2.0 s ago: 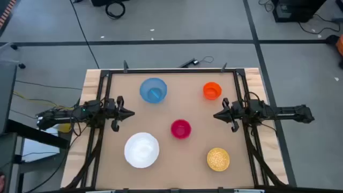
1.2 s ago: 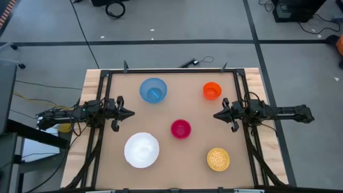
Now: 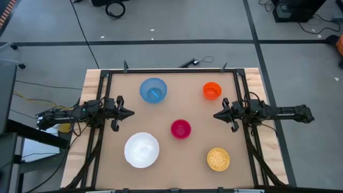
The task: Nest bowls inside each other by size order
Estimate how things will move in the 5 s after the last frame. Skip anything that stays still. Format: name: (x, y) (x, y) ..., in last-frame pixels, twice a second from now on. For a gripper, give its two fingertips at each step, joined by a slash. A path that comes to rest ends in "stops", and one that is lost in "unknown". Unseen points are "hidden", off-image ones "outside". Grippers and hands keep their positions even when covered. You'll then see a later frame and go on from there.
translucent blue bowl: (153, 91) (153, 91) (153, 91) (153, 91) (153, 91) (153, 91) (153, 91) (153, 91) (153, 101) (145, 136) (142, 147)
robot's left gripper: (134, 113)/(134, 114) (133, 102)/(133, 102) (131, 97)/(131, 98) (136, 104)/(136, 104) (131, 103)/(132, 103) (123, 99)/(128, 102) (123, 100)/(129, 103) (124, 101)/(130, 103) (127, 107)/(132, 109) stops
robot's right gripper: (213, 117)/(213, 116) (214, 117)/(213, 116) (223, 85)/(223, 84) (202, 95)/(203, 95) (175, 79)/(176, 78) (165, 73)/(170, 72) (166, 79)/(172, 78) (161, 88)/(167, 85) (161, 93)/(162, 93) (146, 122)/(146, 122) (146, 135)/(147, 132)

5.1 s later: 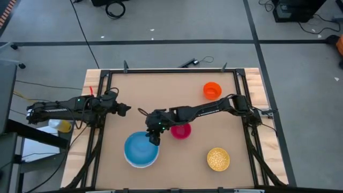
yellow patterned bowl: (218, 159) (218, 159) (218, 159) (218, 159) (218, 159) (218, 159) (218, 159) (217, 159) (207, 153) (172, 136) (146, 140)
robot's left gripper: (126, 106)/(131, 107) (126, 106)/(131, 107) (128, 108)/(133, 110) (133, 115)/(138, 117) (132, 122)/(138, 125) (132, 124)/(137, 127) (134, 119)/(139, 122) (135, 117)/(140, 121) (135, 116)/(140, 120) (134, 113)/(140, 116) (128, 102)/(133, 106)
robot's right gripper: (146, 136)/(147, 131) (165, 117)/(170, 109) (198, 115)/(204, 109) (214, 91)/(221, 90) (216, 91)/(219, 91) (213, 103)/(216, 102) (217, 130)/(221, 127) (220, 151)/(222, 146) (212, 148)/(212, 147) (170, 124)/(171, 123) (142, 132)/(142, 131)

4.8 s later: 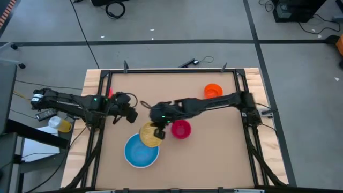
yellow patterned bowl: (152, 135) (143, 146) (144, 152) (144, 151) (143, 148) stops
orange bowl: (213, 92) (213, 92) (213, 92) (213, 92) (213, 92) (213, 92) (214, 92) (204, 94) (165, 120) (150, 138) (145, 147)
robot's left gripper: (131, 105)/(136, 109) (127, 102)/(132, 106) (127, 102)/(132, 106) (128, 104)/(133, 107) (129, 103)/(134, 106) (130, 105)/(135, 108) (133, 108)/(137, 112) (140, 116)/(144, 119) (137, 111)/(140, 116) (136, 111)/(139, 117) (136, 117)/(139, 123)
robot's right gripper: (152, 126)/(152, 126) (138, 137)/(138, 136) (142, 143)/(142, 141) (143, 142)/(144, 140) (143, 140)/(143, 132) (176, 100)/(179, 94) (206, 99)/(210, 94) (200, 100)/(200, 100) (165, 127)/(165, 127) (146, 150)/(146, 150) (146, 160)/(146, 158)

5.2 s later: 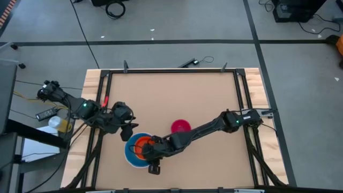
pink bowl: (181, 129) (181, 129) (182, 128) (159, 132) (152, 139) (147, 145) stops
robot's left gripper: (136, 118)/(138, 124) (133, 125)/(136, 131) (133, 131)/(137, 137) (132, 130)/(135, 136) (131, 125)/(134, 131) (131, 124)/(134, 130) (135, 116)/(138, 123) (156, 102)/(157, 104) (144, 93)/(144, 93) (141, 108)/(141, 108) (136, 106)/(136, 106)
robot's right gripper: (146, 162)/(147, 156) (175, 135)/(177, 128) (178, 138)/(180, 134) (154, 142)/(154, 141) (145, 151)/(145, 150) (147, 159)/(148, 151) (164, 130)/(168, 122) (185, 113)/(187, 108) (204, 100)/(204, 100) (209, 105)/(209, 105) (213, 109)/(213, 109)

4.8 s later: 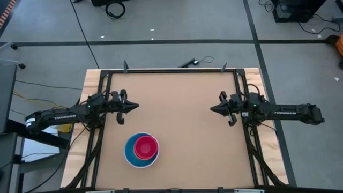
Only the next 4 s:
robot's left gripper: (139, 105)/(139, 105) (131, 110)/(131, 110) (133, 109)/(133, 109) (132, 110)/(132, 110) stops
robot's right gripper: (210, 109)/(210, 109) (220, 110)/(220, 110) (215, 119)/(215, 119) stops

